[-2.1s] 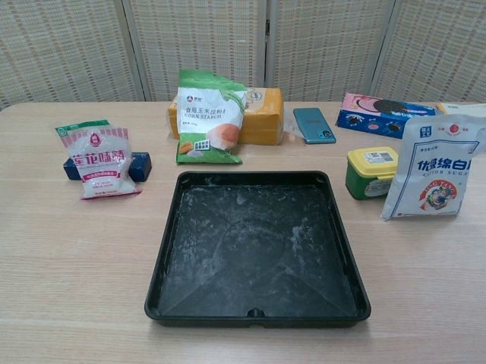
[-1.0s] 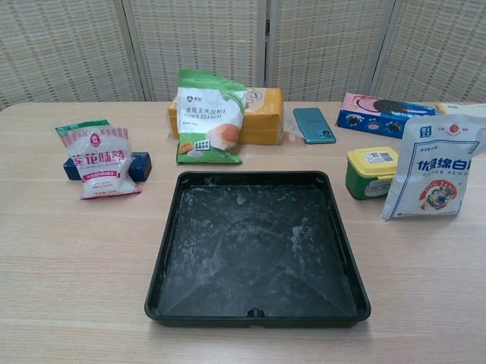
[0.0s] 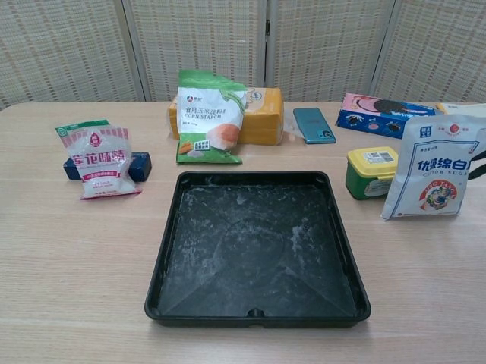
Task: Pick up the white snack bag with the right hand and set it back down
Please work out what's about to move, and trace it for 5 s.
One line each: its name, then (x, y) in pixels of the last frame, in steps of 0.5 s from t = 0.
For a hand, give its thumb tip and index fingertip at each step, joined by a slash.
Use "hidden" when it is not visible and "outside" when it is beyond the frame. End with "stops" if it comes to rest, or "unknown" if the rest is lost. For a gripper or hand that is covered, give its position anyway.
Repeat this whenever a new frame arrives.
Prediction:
white sugar bag with blue print: (433, 167) (433, 167) (437, 174) (438, 180) (443, 212) (433, 231) (422, 246) (422, 246) (422, 246) (420, 245) (417, 238)
right robot hand: (484, 216)/(467, 177) (466, 214)/(468, 168) (450, 207)/(462, 180) (450, 205)/(463, 184) (471, 227)/(470, 203) (484, 236)/(459, 207) (484, 220)/(464, 169) (484, 231)/(428, 188) (477, 249)/(402, 201) (461, 256)/(391, 207) (453, 251)/(393, 210)

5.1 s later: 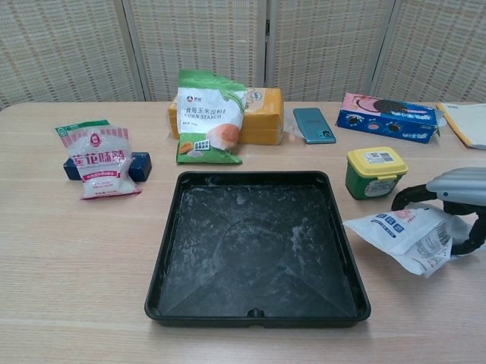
white sugar bag with blue print: (416, 237) (421, 231) (441, 227) (453, 193) (424, 142) (371, 121) (361, 133) (360, 141) (361, 147) (366, 146) (384, 142)
right robot hand: (451, 250)/(393, 211) (445, 246)/(400, 204) (457, 240)/(418, 197) (462, 208)/(450, 165) (434, 159)/(422, 108) (387, 132)/(363, 101) (381, 136)/(347, 116) (382, 140)/(347, 125) (385, 143)/(348, 131) (390, 145)/(351, 127) (390, 158)/(379, 106)

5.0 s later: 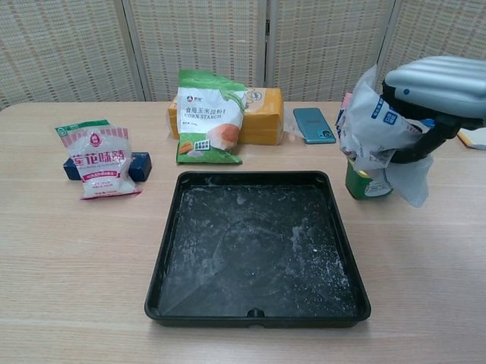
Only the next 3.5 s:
white sugar bag with blue print: (384, 142) (457, 149) (482, 179) (481, 202) (482, 206) (484, 206) (484, 213) (484, 225)
right robot hand: (390, 158)/(379, 106) (461, 166)/(456, 113) (484, 195)/(479, 147) (484, 218)/(474, 172) (484, 222)/(477, 175) (484, 219)/(479, 171) (484, 210)/(458, 166) (484, 178)/(456, 142)

